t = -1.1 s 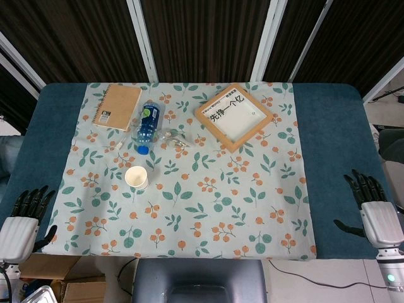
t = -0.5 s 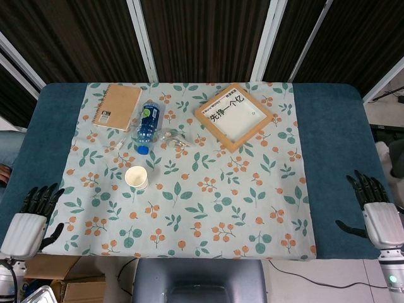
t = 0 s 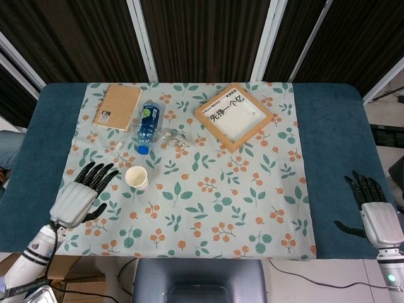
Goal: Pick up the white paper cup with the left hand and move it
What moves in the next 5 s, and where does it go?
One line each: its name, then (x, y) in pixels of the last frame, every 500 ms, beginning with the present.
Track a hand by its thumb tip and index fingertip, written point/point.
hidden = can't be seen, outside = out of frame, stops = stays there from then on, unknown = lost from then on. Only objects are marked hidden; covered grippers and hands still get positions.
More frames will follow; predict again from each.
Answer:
white paper cup: (137, 178) (137, 178) (137, 178) (137, 178) (137, 179) (142, 180) (157, 182) (160, 183) (157, 185) stops
left robot hand: (105, 204)/(117, 171) (131, 196)/(148, 166) (138, 192)/(155, 165) (138, 191)/(154, 166) (139, 190)/(151, 168) (143, 188)/(151, 171) (151, 187)/(158, 172) (155, 189)/(158, 174) (152, 192)/(154, 172) (151, 196)/(155, 167) (156, 198)/(169, 169)

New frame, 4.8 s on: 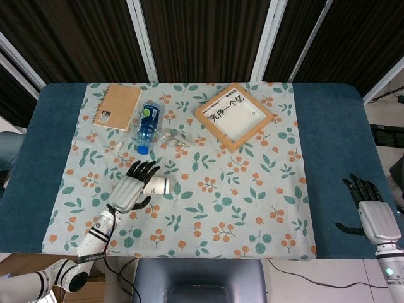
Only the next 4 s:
white paper cup: (156, 186) hidden hidden hidden hidden (166, 177) (167, 179) (160, 180) (156, 186)
left robot hand: (150, 197)/(160, 167) (165, 199)/(182, 172) (163, 196)/(181, 171) (160, 191)/(175, 174) (157, 189)/(170, 173) (170, 186)/(178, 167) (171, 185)/(173, 166) (163, 184)/(162, 163) (162, 187)/(159, 162)

